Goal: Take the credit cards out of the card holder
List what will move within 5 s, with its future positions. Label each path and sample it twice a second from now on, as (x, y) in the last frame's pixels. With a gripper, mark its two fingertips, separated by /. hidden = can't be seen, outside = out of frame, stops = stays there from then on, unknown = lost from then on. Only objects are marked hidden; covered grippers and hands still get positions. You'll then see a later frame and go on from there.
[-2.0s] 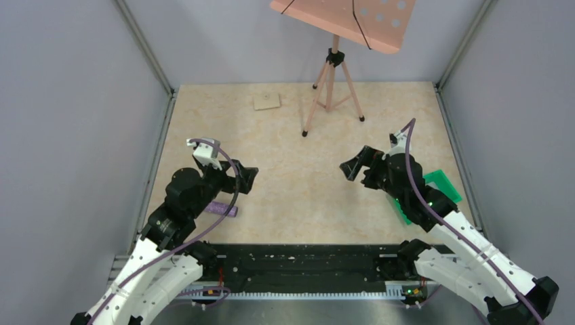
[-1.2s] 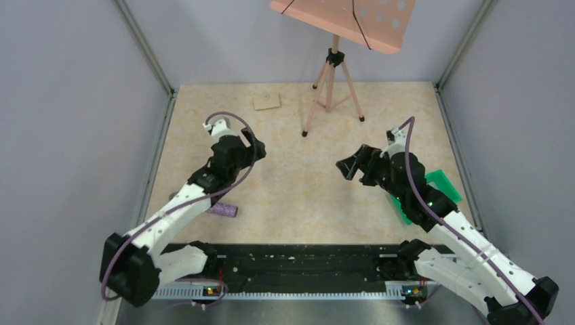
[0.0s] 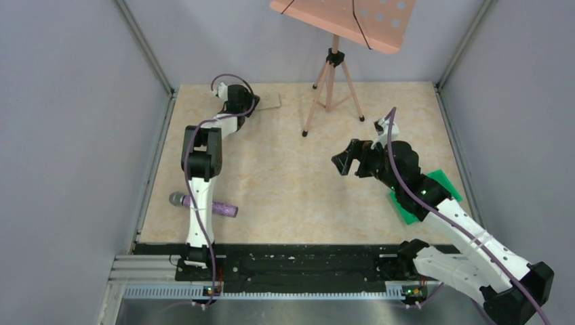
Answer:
beige card holder with blue sleeves: (267, 101) (271, 108) (275, 142) (290, 185) (294, 198) (294, 199) (294, 199) (293, 201) (291, 207) (290, 211) (290, 213)
robot's left gripper: (253, 106)/(257, 98) (255, 109)/(255, 109) (260, 143)/(260, 143) (276, 185)/(276, 185) (276, 200)/(281, 197) (262, 177)/(286, 172) (234, 179)/(261, 182) (210, 173)/(238, 173) (216, 177)/(243, 175) (240, 195)/(263, 191) (218, 184)/(243, 178)
robot's right gripper: (333, 157)/(356, 156) (335, 155)/(358, 154) (343, 165)/(366, 168) (345, 178)/(367, 181) (343, 185)/(364, 190) (333, 193)/(350, 188) (313, 194)/(328, 186) (297, 193)/(311, 185) (295, 197)/(303, 193) (298, 218)/(306, 216) (285, 201)/(294, 199)

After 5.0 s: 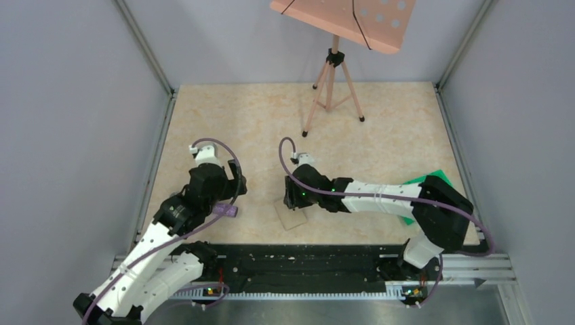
beige card holder with blue sleeves: (290, 213) (291, 214) (293, 214) (295, 215) (297, 215) (300, 215) (306, 215) stops
robot's left gripper: (219, 184)/(243, 178) (213, 183)/(238, 178) (212, 183)/(238, 178) (212, 183)/(237, 178) (212, 183)/(237, 178) (231, 190)/(252, 186) (260, 207)/(275, 202) (275, 209)/(290, 203) (256, 200)/(272, 192) (252, 199)/(268, 192) (256, 205)/(271, 199)
robot's right gripper: (285, 201)/(295, 199) (287, 209)/(297, 206) (290, 210)/(299, 207) (292, 211)/(302, 209) (294, 211)/(303, 209) (304, 212)/(304, 212) (311, 212)/(312, 212) (307, 203)/(307, 203) (304, 210)/(312, 209) (307, 215)/(313, 213) (311, 214)/(312, 214)

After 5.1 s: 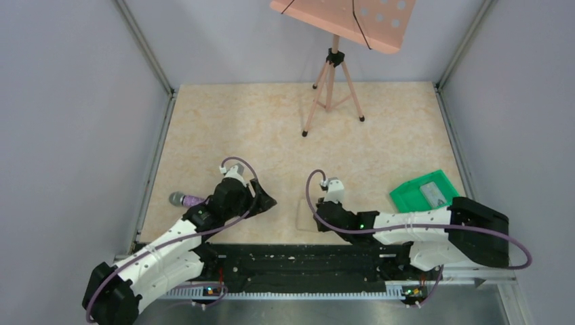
robot's left gripper: (261, 207)/(275, 201) (283, 209)/(296, 205) (295, 208)/(295, 208) (291, 208)/(291, 208) (278, 207)/(294, 204) (278, 208)/(295, 206) (270, 204)/(286, 200) (278, 201)/(292, 199) (279, 209)/(289, 208) (277, 211)/(285, 210) (285, 211)/(288, 211)
robot's right gripper: (315, 215)/(315, 215) (309, 209)/(309, 209) (310, 210)/(310, 210) (319, 208)/(320, 208) (321, 208)/(322, 208) (314, 206)/(314, 206) (311, 205)/(311, 205) (309, 203)/(309, 203) (315, 205)/(315, 205) (330, 210)/(332, 210) (314, 209)/(321, 208)

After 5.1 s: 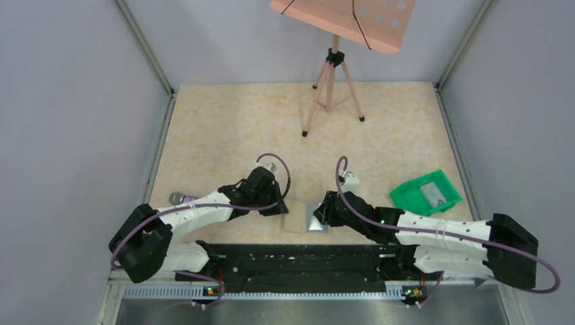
robot's left gripper: (285, 211)/(288, 211) (286, 214)/(288, 214) (286, 216)/(288, 216) (287, 217)/(288, 217) (286, 215)/(288, 215) (279, 212)/(285, 210) (294, 214)/(297, 213) (293, 222)/(295, 221) stops
robot's right gripper: (315, 212)/(322, 211) (318, 216)/(331, 217) (315, 218)/(327, 219) (304, 216)/(315, 216) (303, 217)/(310, 217) (301, 220)/(308, 219) (312, 216)/(324, 215) stops

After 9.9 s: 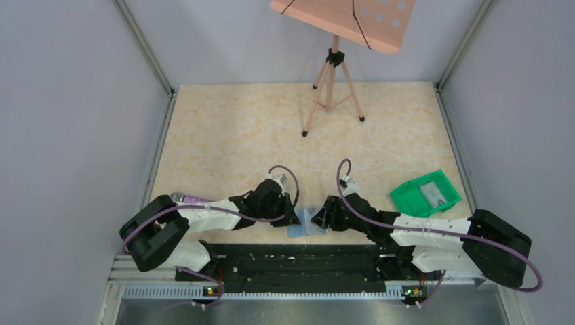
grey credit card with black stripe: (316, 221) (314, 219) (312, 220) (309, 222) stops
robot's left gripper: (298, 223)/(300, 223) (298, 223)/(301, 223) (297, 224)/(299, 223) (284, 216)/(289, 215) (269, 210)/(276, 208) (268, 210)/(277, 208) (277, 217)/(282, 216) (283, 222)/(284, 222) stops
robot's right gripper: (312, 219)/(321, 220) (308, 216)/(317, 217) (304, 215)/(312, 216) (301, 222)/(309, 223) (292, 221)/(299, 221) (290, 224)/(298, 224) (292, 221)/(300, 221) (293, 221)/(301, 221) (293, 221)/(300, 221) (299, 223)/(299, 223) (304, 218)/(304, 218)

